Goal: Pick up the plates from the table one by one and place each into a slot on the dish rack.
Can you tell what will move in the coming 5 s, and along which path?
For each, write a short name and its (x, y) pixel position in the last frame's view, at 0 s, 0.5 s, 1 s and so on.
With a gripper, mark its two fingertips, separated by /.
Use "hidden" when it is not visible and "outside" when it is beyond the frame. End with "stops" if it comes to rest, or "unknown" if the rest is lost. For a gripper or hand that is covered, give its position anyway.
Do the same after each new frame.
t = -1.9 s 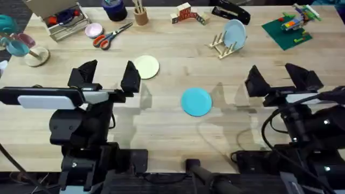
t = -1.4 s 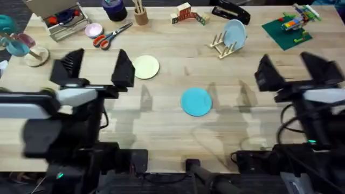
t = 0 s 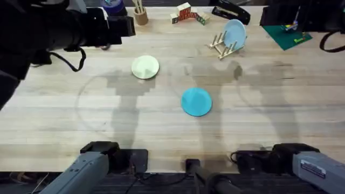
robot's left gripper: (90, 28)/(124, 26) (113, 30)/(114, 30) (126, 49)/(126, 49) (135, 59)/(135, 59) (138, 64)/(138, 64) (141, 63)/(141, 63) stops
robot's right gripper: (266, 20)/(300, 20) (266, 20)/(299, 20) (266, 20)/(299, 20) (266, 20)/(299, 20) (266, 20)/(299, 20) (266, 20)/(300, 20) (261, 20)/(293, 20) (209, 29)/(234, 30) (167, 36)/(189, 40) (152, 49)/(172, 56) (144, 55)/(163, 64)

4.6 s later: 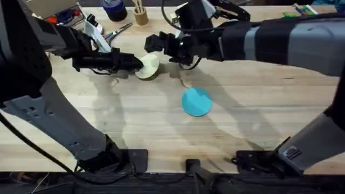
pale yellow plate: (147, 66) (147, 66) (147, 66) (146, 64) (168, 58) (196, 50) (223, 39) (247, 20) (263, 6) (265, 2) (251, 13)
robot's left gripper: (141, 63)/(141, 63) (141, 63)/(141, 63) (141, 63)/(141, 63) (140, 62)/(140, 62) (141, 64)/(141, 64) (139, 50)/(139, 50) (150, 59)/(150, 59) (128, 52)/(158, 65) stops
robot's right gripper: (151, 50)/(170, 59) (143, 55)/(162, 64) (141, 57)/(159, 66) (149, 65)/(149, 65) (153, 63)/(153, 63) (187, 45)/(187, 45) (229, 40)/(229, 40) (251, 22)/(251, 22) outside outside (253, 11)/(253, 11)

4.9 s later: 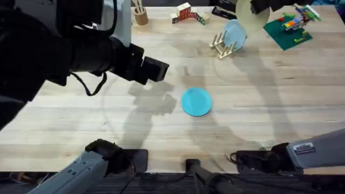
pale yellow plate: (252, 12) (246, 16) (239, 20) (237, 23) (236, 25) (234, 27) (230, 38) stops
robot's left gripper: (128, 52)/(157, 65) (128, 52)/(157, 65) (128, 52)/(157, 65) (128, 52)/(157, 65) (128, 52)/(157, 65) (127, 53)/(157, 65) (127, 53)/(157, 65) (127, 53)/(157, 65) (127, 53)/(157, 65) (128, 53)/(157, 65) (152, 65)/(153, 65)
robot's right gripper: (256, 9)/(256, 9) (246, 15)/(247, 15) (242, 19)/(242, 19) (238, 23)/(238, 23) (236, 25)/(236, 25) (236, 26)/(236, 25) (235, 26)/(237, 25) (239, 21)/(247, 15) (256, 14)/outside (258, 50)/(291, 37) (257, 69)/(288, 57)

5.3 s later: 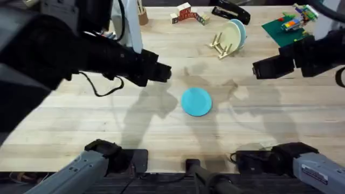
robot's left gripper: (168, 72)/(168, 72) (181, 85)/(181, 85) (187, 94)/(187, 94) (191, 99)/(191, 99) (192, 99)/(192, 99) (191, 101)/(191, 101) stops
robot's right gripper: (257, 69)/(288, 57) (257, 69)/(288, 57) (257, 69)/(288, 57) (257, 69)/(288, 57) (257, 69)/(288, 57) (257, 69)/(288, 57) (257, 68)/(288, 57) (257, 68)/(288, 57) (255, 69)/(286, 58) (234, 80)/(257, 72) (225, 85)/(245, 79)

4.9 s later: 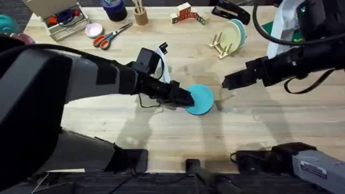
turquoise plate: (199, 99) (199, 99) (199, 99) (199, 99) (199, 99) (199, 99) (199, 99) (204, 94) (220, 71) (242, 42) (266, 12)
robot's left gripper: (192, 103)/(192, 103) (193, 102)/(193, 102) (193, 102)/(193, 102) (193, 102)/(193, 102) (193, 102)/(193, 102) (193, 102)/(193, 102) (193, 102)/(193, 102) (191, 90)/(191, 90) (170, 75)/(170, 75) (159, 57)/(159, 57) (144, 45)/(170, 65)
robot's right gripper: (225, 85)/(245, 79) (224, 84)/(244, 79) (219, 84)/(237, 80) (209, 87)/(224, 85) (201, 95)/(215, 94) (201, 98)/(205, 98) (202, 98)/(202, 98) (208, 93)/(208, 93) (221, 70)/(221, 70) (247, 45)/(247, 45) (277, 6)/(277, 6)

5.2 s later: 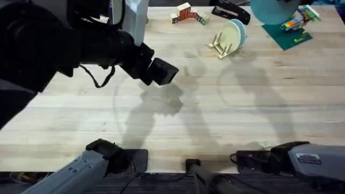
turquoise plate: (275, 1) (276, 0) (267, 1) (254, 7) (245, 14) (236, 22) (228, 29) (226, 35) (225, 39) stops
robot's right gripper: outside outside outside (257, 4)/(257, 4) (240, 13)/(240, 13) (236, 17)/(236, 17) (231, 28)/(231, 28) (230, 29)/(230, 29) (228, 31)/(232, 29) (228, 29)/(236, 26) (242, 13)/outside

